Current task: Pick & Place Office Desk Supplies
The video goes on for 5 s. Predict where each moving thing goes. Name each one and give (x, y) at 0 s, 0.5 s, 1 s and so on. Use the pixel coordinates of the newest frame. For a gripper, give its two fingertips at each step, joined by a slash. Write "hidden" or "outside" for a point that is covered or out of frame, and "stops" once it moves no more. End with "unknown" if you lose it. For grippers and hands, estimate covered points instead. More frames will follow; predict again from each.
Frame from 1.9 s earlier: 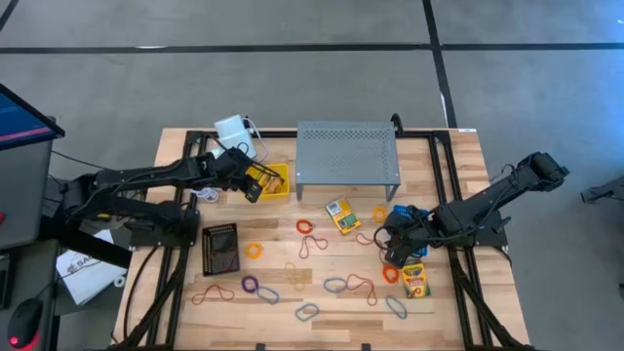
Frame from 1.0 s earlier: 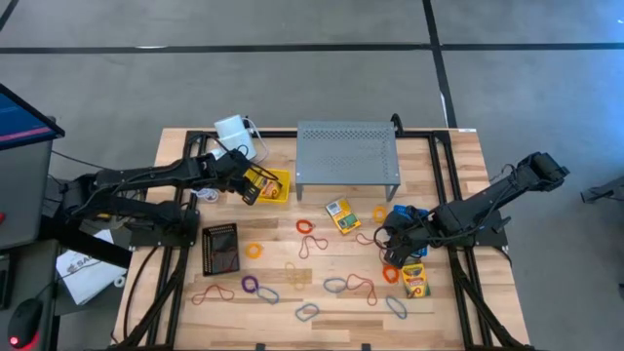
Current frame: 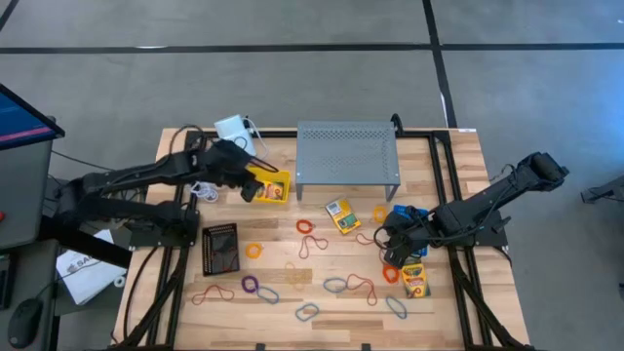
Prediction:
yellow hair tie: (253, 251) hidden hidden hidden hidden hidden hidden (293, 214) (299, 210) (305, 206) (306, 205)
robot's left gripper: (257, 177)/(264, 185) (265, 234)/(260, 245) (262, 249)/(254, 260) (259, 240)/(252, 249) (262, 241)/(255, 250) (261, 246)/(258, 249) (263, 247)/(263, 247) (283, 212)/(283, 212) (299, 199)/(299, 199) (306, 196)/(306, 196) (306, 196)/(306, 196)
robot's right gripper: (385, 243)/(388, 235) (382, 240)/(386, 232) (378, 241)/(382, 234) (376, 244)/(380, 236) (376, 244)/(380, 236) (375, 244)/(379, 236) (372, 245)/(376, 237) (347, 245)/(348, 236) (335, 214)/(338, 201) (319, 211)/(323, 200) (302, 216)/(305, 204)

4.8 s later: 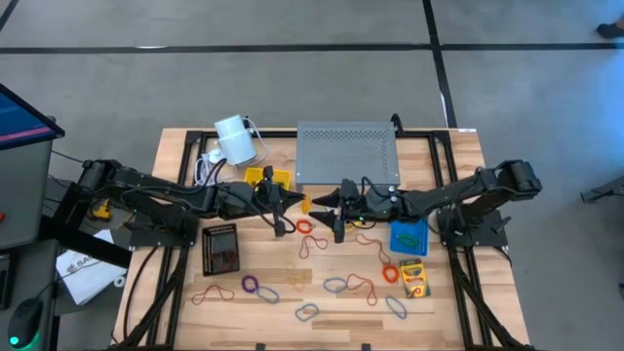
yellow hair tie: (306, 205) (307, 205) (307, 205) (309, 206) (330, 208) (378, 210) (404, 227) hidden hidden hidden hidden
robot's left gripper: (306, 196)/(306, 196) (305, 197)/(305, 197) (306, 202)/(306, 202) (306, 200)/(307, 206) (303, 196)/(305, 209) (281, 195)/(282, 207) (266, 206)/(265, 216) (271, 212)/(270, 221) stops
robot's right gripper: (308, 214)/(311, 203) (298, 217)/(301, 206) (300, 211)/(300, 210) (300, 215)/(301, 214) (317, 215)/(317, 213) (372, 215)/(373, 214) (405, 231)/(406, 231) (408, 236)/(409, 235) (408, 233)/(408, 232) stops

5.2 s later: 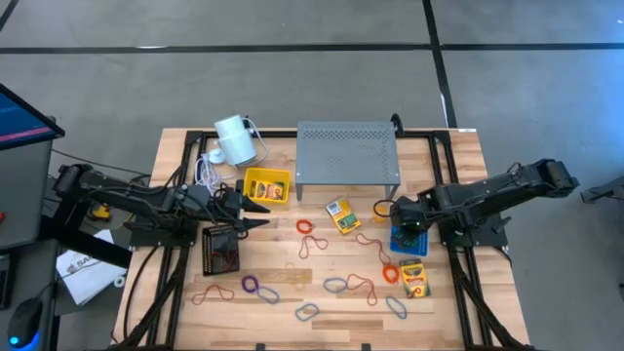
robot's right gripper: (406, 233)/(408, 231) (404, 236)/(414, 226) (387, 229)/(393, 221) (371, 229)/(374, 221) (371, 224)/(376, 213) (373, 224)/(377, 214) (379, 229)/(384, 219) (375, 225)/(379, 216) (375, 221)/(380, 212) (381, 222)/(386, 214) (382, 220)/(383, 219)

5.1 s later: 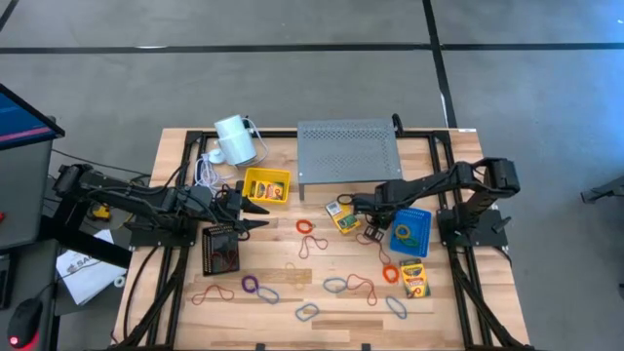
robot's right gripper: (382, 221)/(383, 220) (379, 222)/(379, 222) (372, 224)/(373, 223) (396, 218)/(396, 217) (409, 238)/(410, 237) (407, 240)/(407, 239) (406, 239)/(407, 239) (407, 241)/(408, 240) (404, 241)/(411, 234) (397, 234)/(406, 226) (400, 256)/(406, 250)

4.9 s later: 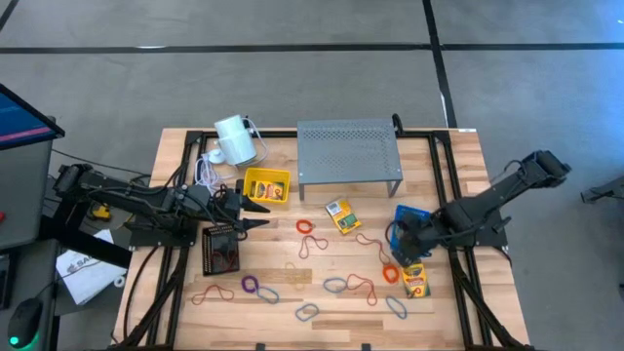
robot's right gripper: (401, 251)/(407, 244) (387, 267)/(391, 261) (386, 275)/(389, 269) (413, 292)/(423, 286) (411, 291)/(427, 286) (402, 285)/(416, 278) (404, 287)/(418, 281) (404, 291)/(421, 284) (404, 291)/(427, 284) (403, 286)/(426, 278) (400, 292)/(423, 283)

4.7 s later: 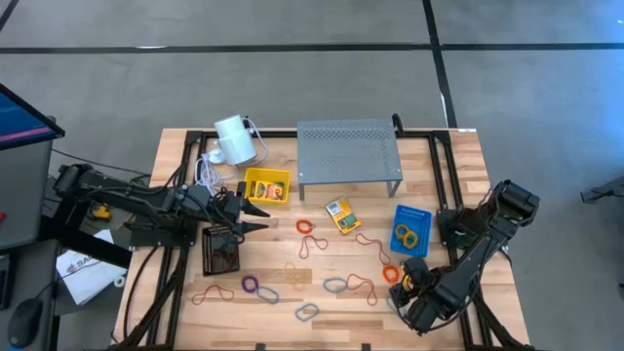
yellow crayon box: (414, 279) (414, 279) (414, 279) (414, 279) (416, 278) (417, 278) (418, 277) (418, 277) (417, 274) (413, 267) (383, 236)
robot's left gripper: (271, 217)/(269, 226) (271, 217)/(269, 226) (271, 217)/(269, 226) (271, 217)/(269, 226) (271, 217)/(269, 226) (271, 217)/(269, 226) (271, 217)/(269, 226) (271, 217)/(269, 226) (271, 217)/(269, 226) (271, 215)/(270, 225) (291, 218)/(289, 229)
robot's right gripper: (401, 288)/(424, 279) (402, 291)/(424, 281) (405, 284)/(427, 275) (404, 283)/(427, 276) (404, 280)/(427, 274) (406, 281)/(429, 275) (410, 281)/(425, 277) (417, 282)/(418, 281) (415, 285)/(416, 285) (405, 273)/(407, 273) (378, 241)/(379, 239)

